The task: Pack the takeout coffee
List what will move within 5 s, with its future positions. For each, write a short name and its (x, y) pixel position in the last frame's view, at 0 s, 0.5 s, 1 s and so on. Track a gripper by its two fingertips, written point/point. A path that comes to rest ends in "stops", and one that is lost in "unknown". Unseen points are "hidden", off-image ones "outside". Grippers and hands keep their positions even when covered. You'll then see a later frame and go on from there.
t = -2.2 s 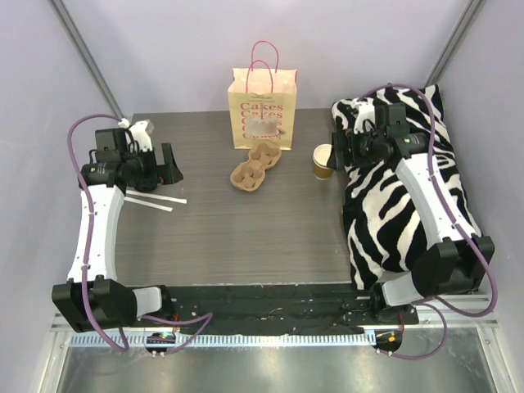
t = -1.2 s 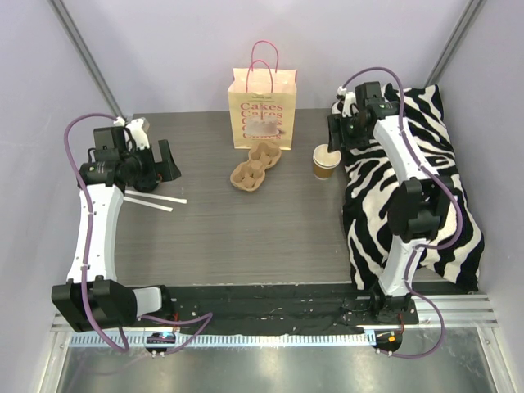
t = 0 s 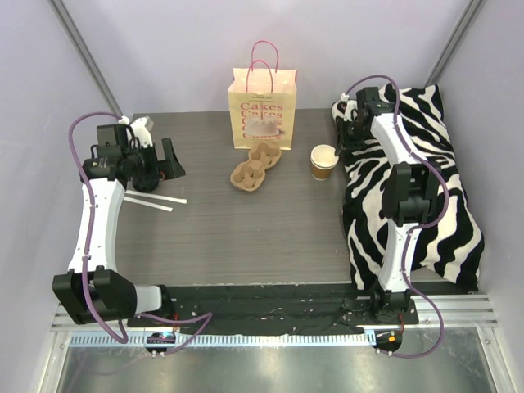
brown paper cup: (323, 161) (320, 165) (318, 173) (318, 179) (318, 178) (318, 178) (318, 178) (319, 176) (319, 161) (283, 186) (260, 215)
brown paper cup: (323, 164) (319, 168) (316, 177) (316, 183) (316, 182) (316, 182) (314, 186) (313, 191) (316, 188) stops
robot's left gripper: (158, 176)/(184, 172) (199, 169)/(221, 172) (275, 168)/(291, 170) (304, 178)/(315, 175) (306, 174)/(316, 171) (309, 173)/(317, 170) (310, 171)/(317, 169) (309, 173)/(316, 170) (304, 166)/(314, 164) (218, 135)/(233, 129) (171, 158)/(193, 154)
robot's right gripper: (337, 155)/(338, 155) (334, 157)/(334, 157) (332, 169)/(332, 169) (332, 171)/(332, 171) (332, 172)/(332, 172) (333, 172)/(333, 172) (333, 172)/(333, 172) (332, 172)/(332, 172) (333, 154)/(333, 154) (295, 170)/(295, 170) (264, 204)/(264, 204)

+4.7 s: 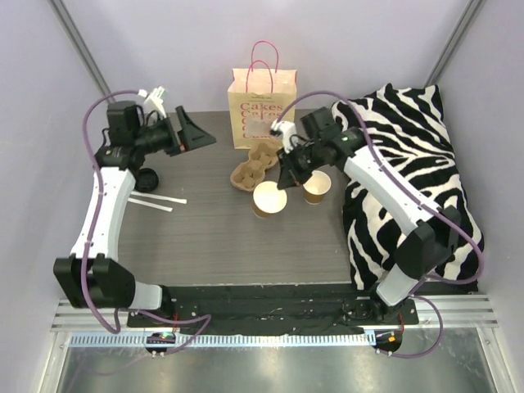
brown paper cup: (269, 200) (256, 221) stops
robot's left gripper: (199, 144)/(216, 138) (171, 160)/(193, 157) (167, 166)/(190, 162) (144, 171)/(169, 169) (149, 180)/(161, 179) (148, 180)/(157, 180) (151, 181)/(160, 181) (154, 180)/(157, 180) (154, 181)/(158, 181) (154, 180)/(156, 180) (155, 177)/(157, 177)
robot's right gripper: (281, 185)/(281, 185) (264, 207)/(265, 207) (262, 211)/(271, 200) (271, 182)/(290, 165) (277, 177)/(295, 162) stops

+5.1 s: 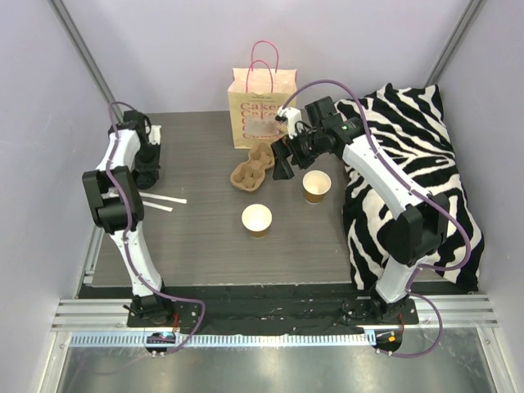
black plastic lid: (145, 176) (151, 178) (152, 179) (152, 179) (152, 178) (146, 174) (150, 167) (211, 157) (246, 151) (248, 142) (247, 136)
black plastic lid: (144, 179) (151, 182) (151, 182) (151, 182) (151, 181) (150, 180) (155, 183) stops
robot's left gripper: (156, 177)/(159, 177) (156, 179)/(164, 179) (158, 181)/(165, 181) (159, 179)/(165, 179) (162, 180)/(163, 180) (160, 179)/(161, 179) (156, 170)/(157, 171) (212, 152)/(213, 152) (245, 151)/(245, 151) (244, 149)/(244, 150) (243, 143)/(242, 144)
robot's right gripper: (274, 178)/(291, 164) (274, 178)/(292, 164) (274, 178)/(292, 164) (274, 178)/(292, 164) (274, 178)/(292, 164) (274, 178)/(291, 164) (272, 177)/(289, 163) (275, 173)/(290, 155) (286, 169)/(299, 138) (275, 155)/(280, 146) (269, 139)/(268, 143)

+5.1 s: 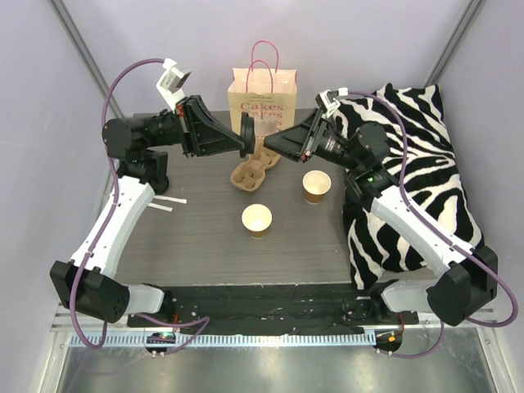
black plastic lid: (247, 135) (247, 133) (246, 131) (244, 129) (253, 148) (265, 186) (259, 214) stops
robot's left gripper: (243, 142)/(243, 143) (244, 140)/(244, 140) (244, 139)/(243, 140) (244, 139)/(243, 142) (221, 140)/(227, 154) (188, 166)/(206, 158) (208, 200)/(226, 194) (211, 202)/(230, 196) stops
robot's right gripper: (265, 139)/(264, 143) (255, 142)/(254, 146) (253, 139)/(252, 141) (253, 138)/(253, 138) (265, 144)/(265, 144) (279, 179)/(279, 179) (269, 202)/(269, 202) (266, 204)/(266, 204) (264, 205)/(264, 205) (264, 207)/(264, 207) (261, 207)/(265, 203)

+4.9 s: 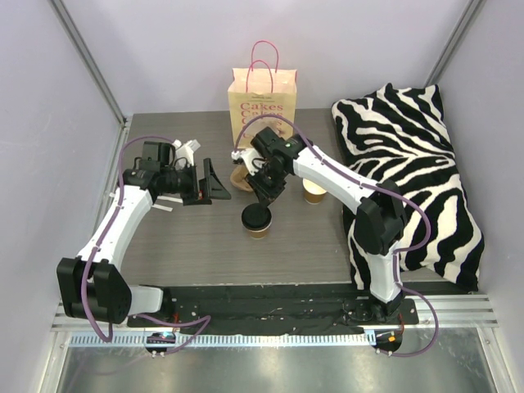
robot's left gripper: (212, 201)/(230, 196) (218, 201)/(233, 196) (247, 217)/(249, 215) (255, 218)/(255, 218) (255, 220)/(255, 220) (256, 223)/(256, 223) (255, 222)/(255, 222) (255, 221)/(255, 221) (255, 223)/(255, 223) (255, 219)/(255, 219) (251, 203)/(251, 203)
robot's right gripper: (263, 207)/(265, 205) (259, 204)/(265, 196) (257, 212)/(259, 211) (259, 221)/(260, 221) (260, 222)/(261, 222) (262, 223)/(262, 224) (261, 223)/(261, 223) (260, 222)/(261, 223) (257, 221)/(257, 221) stops

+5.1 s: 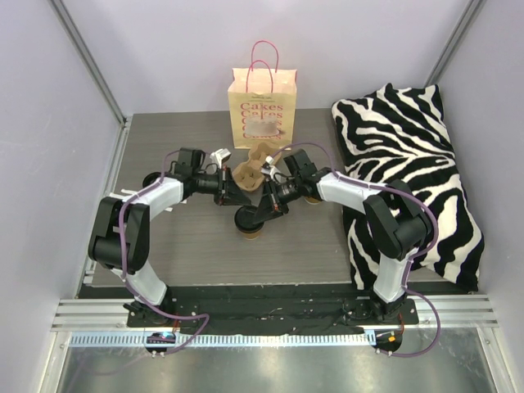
robot's left gripper: (251, 202)/(251, 202) (250, 205)/(251, 205) (251, 208)/(251, 208) (252, 209)/(252, 209) (251, 206)/(251, 206) (250, 220)/(250, 220) (246, 223)/(246, 223) stops

